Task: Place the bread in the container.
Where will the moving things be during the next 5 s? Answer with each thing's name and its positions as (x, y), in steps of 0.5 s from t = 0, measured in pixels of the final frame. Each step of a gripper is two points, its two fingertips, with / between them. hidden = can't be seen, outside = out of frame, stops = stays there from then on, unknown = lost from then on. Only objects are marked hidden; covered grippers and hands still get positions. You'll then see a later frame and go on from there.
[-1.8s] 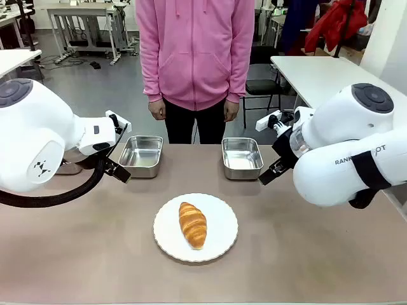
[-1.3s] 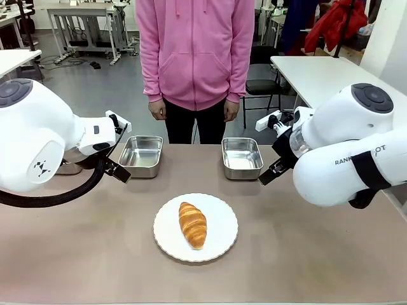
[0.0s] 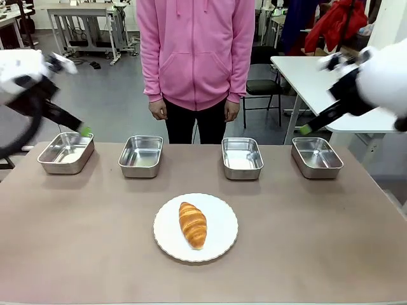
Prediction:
robot's left gripper: (89, 138)/(72, 128) (21, 120)/(18, 110) (11, 122)/(9, 110) (8, 119)/(6, 107) outside outside outside stops
robot's right gripper: (323, 121)/(304, 132) (356, 114)/(346, 122) (355, 114)/(347, 123) (363, 105)/(354, 114) (374, 87)/(365, 93) (372, 86)/(363, 92) stops

